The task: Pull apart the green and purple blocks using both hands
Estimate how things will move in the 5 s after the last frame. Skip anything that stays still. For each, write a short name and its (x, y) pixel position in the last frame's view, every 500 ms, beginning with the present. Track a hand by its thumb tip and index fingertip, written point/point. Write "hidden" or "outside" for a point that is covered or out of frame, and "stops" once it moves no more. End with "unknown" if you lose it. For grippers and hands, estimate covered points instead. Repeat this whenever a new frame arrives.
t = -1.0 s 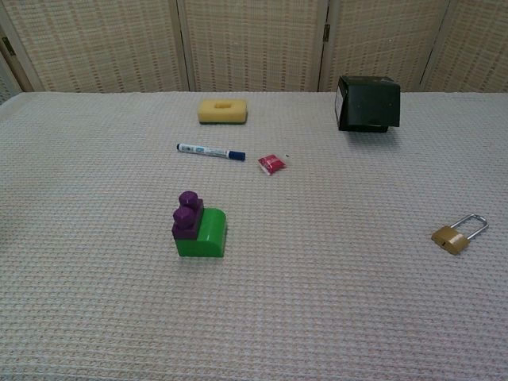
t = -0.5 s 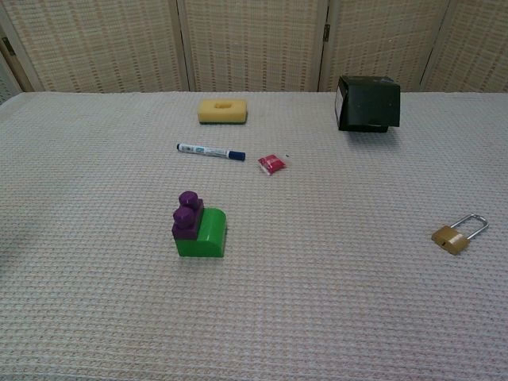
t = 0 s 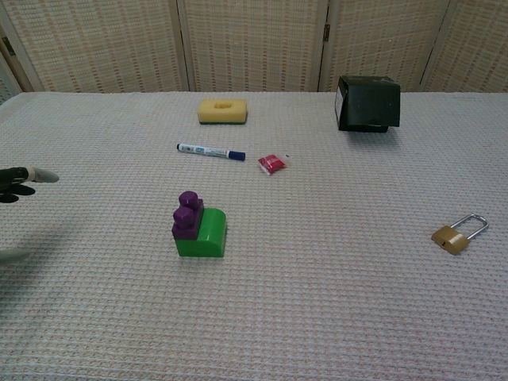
purple block: (188, 217) (188, 217) (188, 217) (188, 217) (188, 217) (188, 217) (188, 217) (187, 214) (179, 201) (158, 174) (159, 176)
green block: (202, 233) (202, 233) (202, 233) (202, 233) (202, 233) (202, 233) (202, 233) (201, 232) (197, 217) (184, 189) (187, 192)
left hand: (29, 252)/(58, 179) (112, 233)/(132, 171) (143, 227)/(167, 177) (167, 234)/(186, 178) (180, 236)/(195, 187) (182, 235)/(197, 192) (186, 237)/(198, 197) (189, 233)/(200, 197) (182, 221)/(190, 183) (165, 194)/(167, 155) (166, 196)/(167, 157)

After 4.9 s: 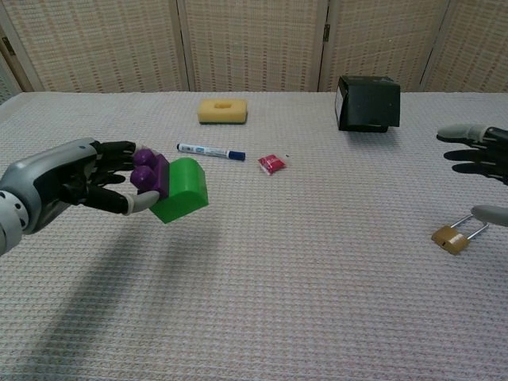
purple block: (151, 175) (191, 181) (205, 172) (215, 173) (219, 178) (215, 158) (198, 147) (157, 173) (154, 215) (171, 229) (174, 228)
green block: (179, 190) (221, 198) (235, 189) (246, 191) (250, 194) (250, 194) (272, 189) (328, 178) (381, 192) (353, 197) (353, 196)
left hand: (158, 194)/(160, 156) (199, 203)/(195, 157) (215, 194)/(209, 150) (225, 197)/(220, 152) (230, 201)/(225, 154) (226, 179)/(218, 135) (208, 169)/(201, 126) (163, 195)/(166, 154) (157, 235)/(164, 198) (160, 233)/(167, 177) (65, 202)/(97, 142)
right hand: (472, 211)/(438, 133) (352, 207)/(321, 146) (295, 206)/(272, 145) (267, 219)/(253, 157) (254, 213)/(247, 161) (259, 212)/(253, 163) (281, 208)/(271, 160) (337, 199)/(322, 149) (391, 213)/(367, 170) (389, 214)/(359, 148) (450, 190)/(418, 107)

